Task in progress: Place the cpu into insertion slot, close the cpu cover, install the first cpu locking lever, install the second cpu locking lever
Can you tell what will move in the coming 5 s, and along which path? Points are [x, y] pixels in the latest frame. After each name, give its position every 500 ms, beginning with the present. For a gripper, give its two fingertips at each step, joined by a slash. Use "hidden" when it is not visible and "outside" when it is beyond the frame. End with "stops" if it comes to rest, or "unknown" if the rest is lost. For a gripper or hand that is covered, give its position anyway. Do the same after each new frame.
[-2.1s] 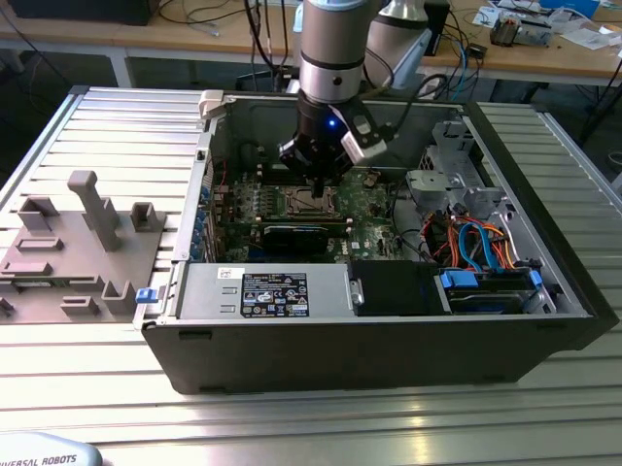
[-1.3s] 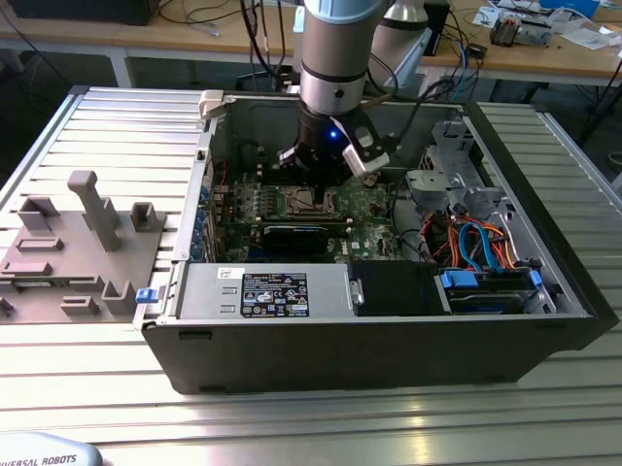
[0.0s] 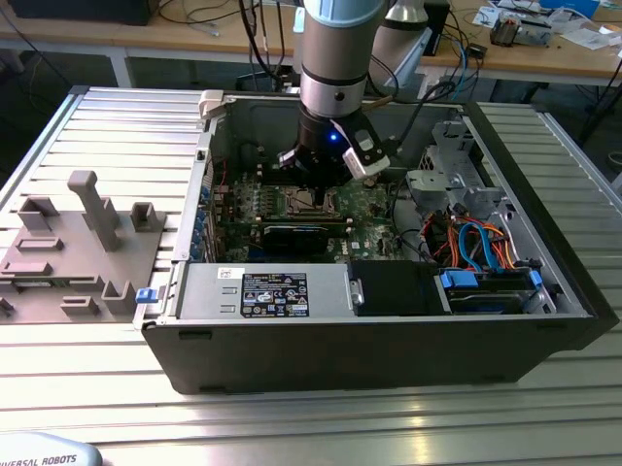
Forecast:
gripper: [318, 201]/[317, 201] [317, 202]/[316, 202] [316, 202]/[316, 202] [315, 203]/[315, 203] [314, 203]/[314, 204] [313, 204]/[313, 204] [313, 205]/[312, 205] [311, 205]/[311, 205] [309, 206]/[309, 207] stops

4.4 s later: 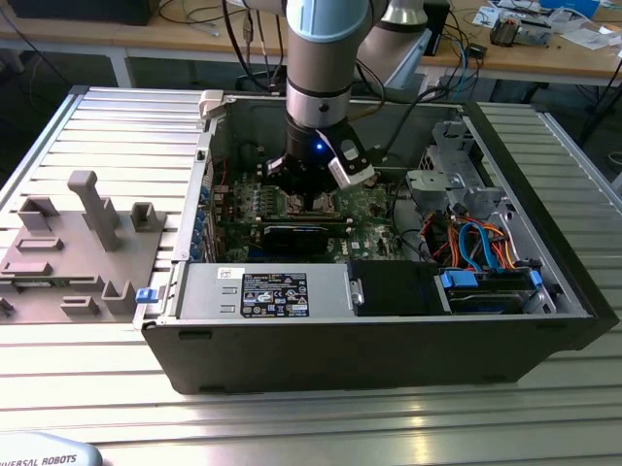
gripper: [307, 207]/[307, 207] [306, 208]/[306, 208] [306, 209]/[305, 209] [305, 209]/[305, 209] [304, 210]/[304, 210] [300, 212]/[300, 212] [294, 213]/[294, 213] [289, 214]/[289, 214] [285, 215]/[285, 215] stops

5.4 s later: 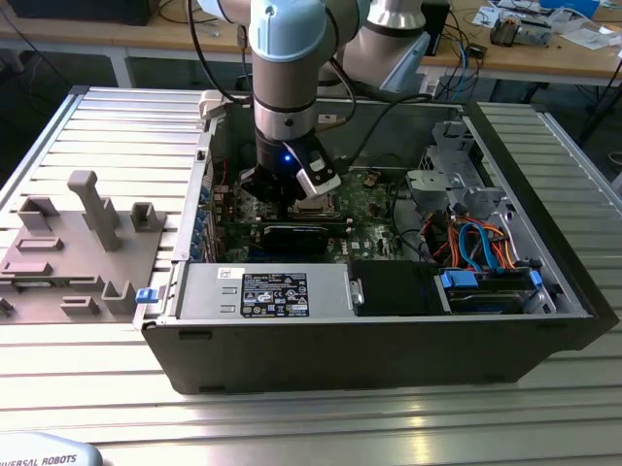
gripper: [283, 214]/[283, 214] [283, 213]/[283, 213] [283, 213]/[282, 213] [283, 213]/[282, 213] [283, 211]/[283, 211] [287, 209]/[287, 209] [292, 207]/[292, 207] [298, 205]/[298, 205] [301, 204]/[301, 204] [304, 203]/[304, 203] [307, 201]/[306, 201]

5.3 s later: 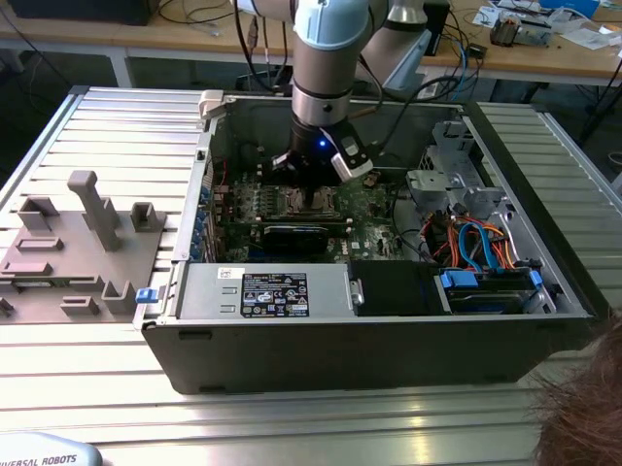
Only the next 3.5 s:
gripper: [308, 200]/[308, 200] [310, 199]/[309, 199] [311, 198]/[310, 198] [311, 195]/[311, 195] [311, 192]/[311, 192] [311, 191]/[311, 191] [311, 188]/[311, 188] [312, 185]/[311, 185]

